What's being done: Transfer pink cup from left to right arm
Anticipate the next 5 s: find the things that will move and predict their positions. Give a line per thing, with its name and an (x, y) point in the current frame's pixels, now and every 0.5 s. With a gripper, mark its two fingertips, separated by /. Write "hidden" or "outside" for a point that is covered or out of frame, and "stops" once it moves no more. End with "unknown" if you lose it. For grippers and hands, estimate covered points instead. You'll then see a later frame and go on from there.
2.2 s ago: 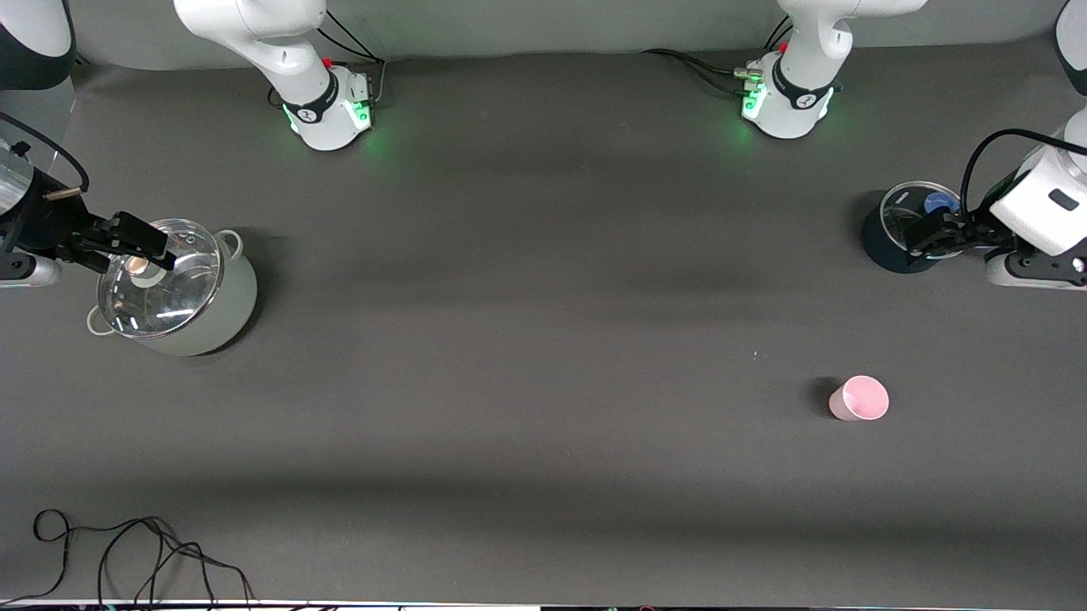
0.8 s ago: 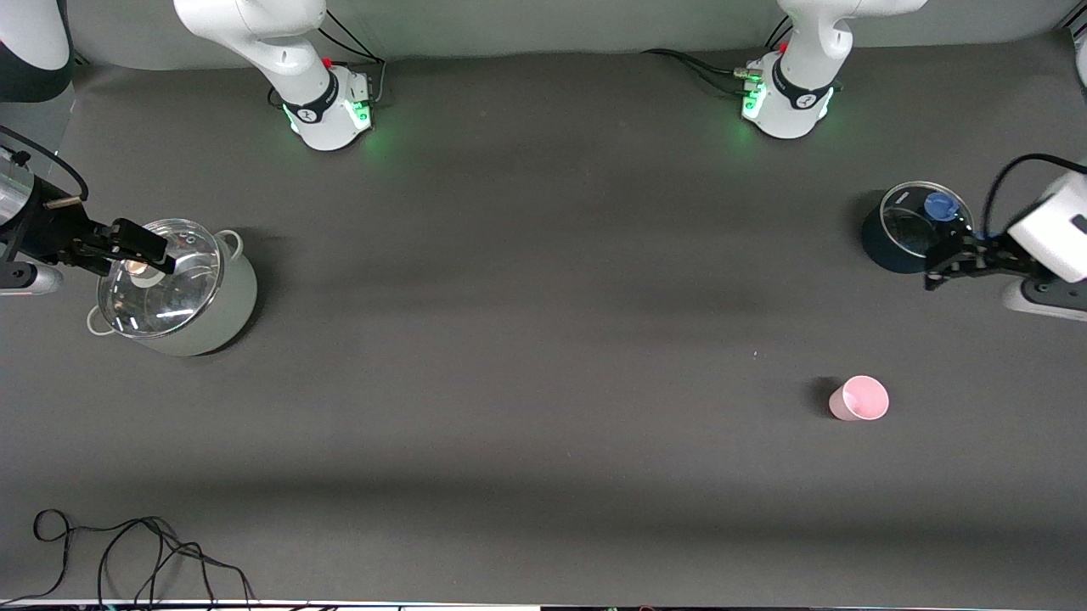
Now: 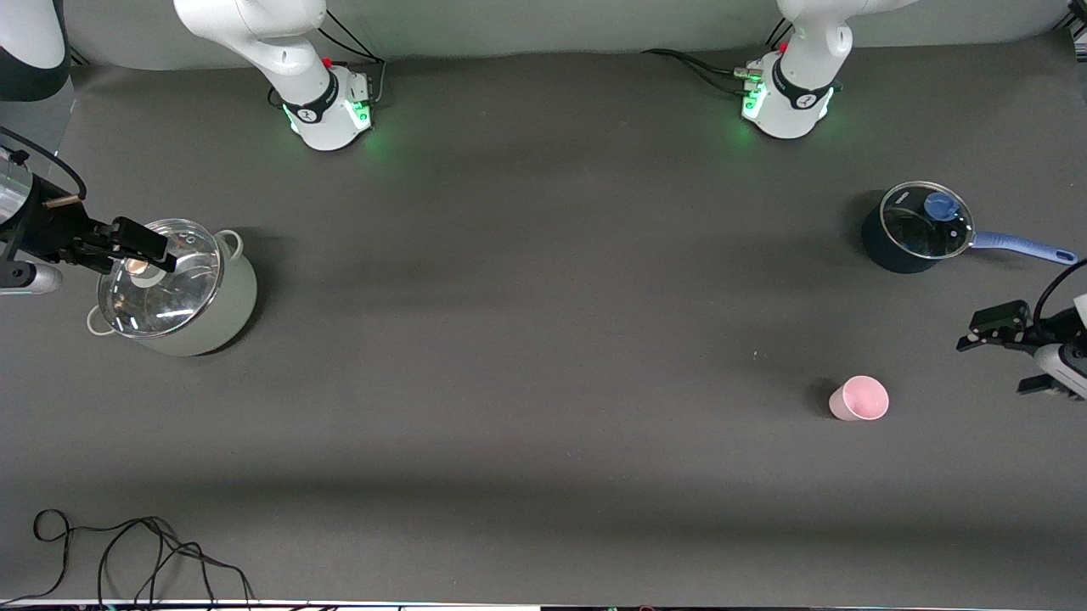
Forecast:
pink cup: (859, 399) (859, 399) (859, 399) (859, 399) (859, 399) (859, 399) (859, 399) (859, 399) (859, 399) (857, 407) (822, 443)
robot's left gripper: (960, 347)/(1016, 387) (930, 368)/(957, 414) (900, 366)/(921, 413) (880, 368)/(904, 412) (866, 369)/(890, 412) (860, 369)/(886, 411) (848, 375)/(873, 417) (835, 384)/(861, 426) (832, 392)/(852, 424) (830, 399)/(848, 428) (797, 442)/(821, 475)

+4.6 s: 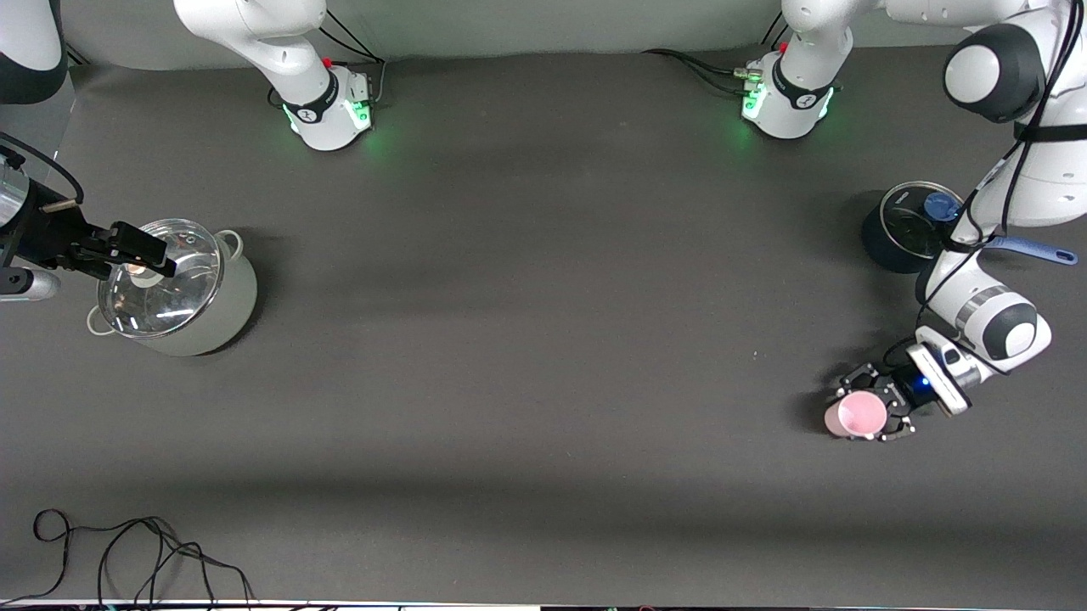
pink cup: (856, 414) (810, 453) (673, 399) (565, 311) (488, 235) (477, 227) stops
robot's left gripper: (828, 410)/(847, 439) (775, 442)/(800, 475) (645, 394)/(669, 428) (544, 303)/(566, 341) (480, 234)/(499, 272) (462, 218)/(482, 256) (469, 229)/(490, 266) stops
robot's right gripper: (112, 274)/(172, 271) (115, 275)/(174, 273) (116, 276)/(175, 274) (141, 266)/(192, 279) (221, 248)/(260, 281) (308, 208)/(339, 250) (414, 184)/(441, 233) (442, 193)/(473, 242) (454, 190)/(485, 236) (456, 203)/(475, 233) (465, 217)/(466, 219)

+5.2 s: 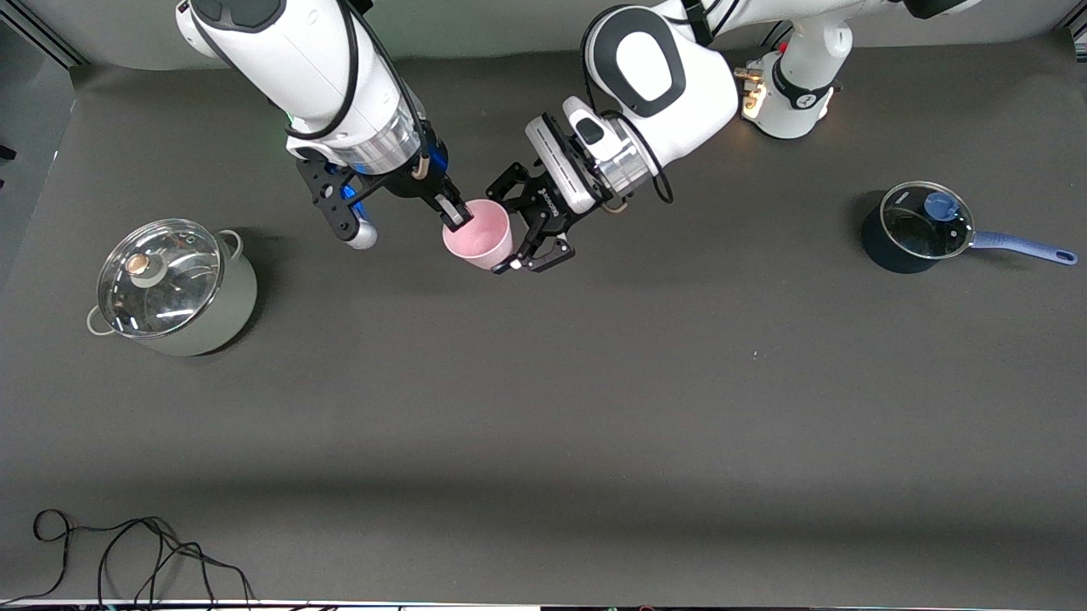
pink cup: (479, 234) (475, 236) (441, 244) (376, 253) (274, 264) (240, 301) (277, 321) (296, 326) (304, 331) stops
robot's left gripper: (472, 233)/(492, 270) (476, 227)/(508, 281) (492, 243)/(526, 294) (539, 294)/(579, 339) (582, 337)/(620, 381) (598, 330)/(629, 377) (593, 320)/(619, 370) (605, 338)/(638, 381) (599, 346)/(633, 378) (602, 352)/(633, 379) (600, 355)/(627, 374)
robot's right gripper: (465, 217)/(466, 219) (464, 217)/(465, 219) (449, 225)/(450, 226) (346, 243)/(348, 244) (219, 257)/(222, 257) (216, 302)/(219, 302) (255, 320)/(257, 320) (275, 326)/(277, 326) (285, 330)/(287, 330) (280, 331)/(292, 332) (266, 332)/(300, 335)

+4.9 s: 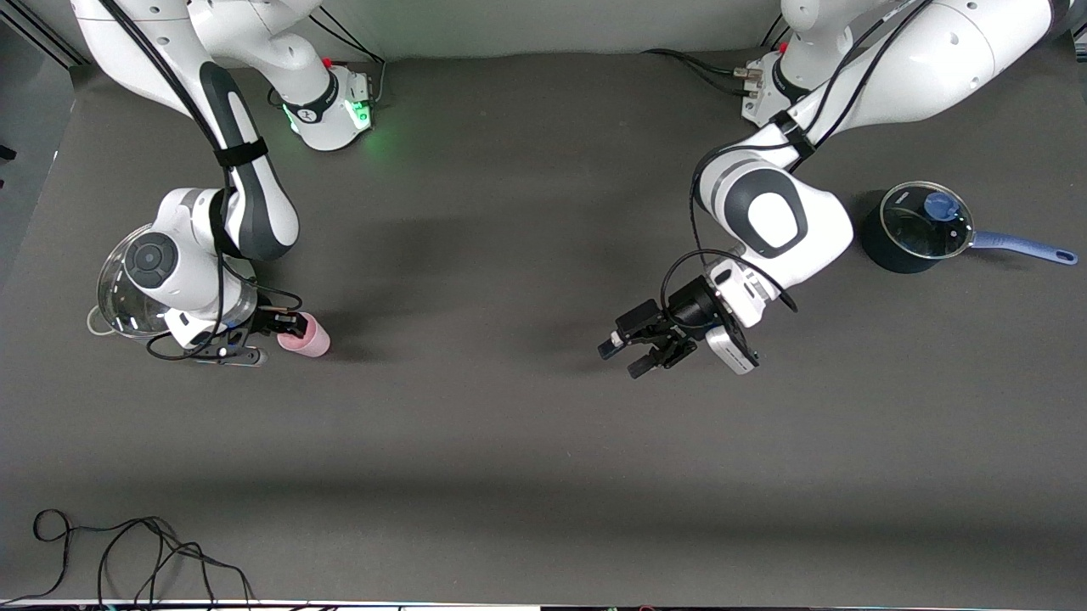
robot's left gripper: (602, 356)/(629, 374) (609, 364)/(638, 384) (678, 406)/(708, 416) (801, 434)/(828, 429) (825, 437)/(850, 431) (814, 435)/(835, 437) (838, 412)/(852, 418) (860, 327)/(908, 334) (891, 288)/(954, 297) (902, 261)/(972, 270) (905, 260)/(975, 270)
robot's right gripper: (269, 331)/(299, 334) (248, 334)/(293, 337) (184, 308)/(236, 310) (111, 255)/(170, 256) (87, 238)/(148, 240) (88, 238)/(149, 240) (80, 236)/(141, 239) (83, 235)/(145, 237) (89, 235)/(152, 237) (109, 253)/(171, 251) (102, 265)/(166, 262)

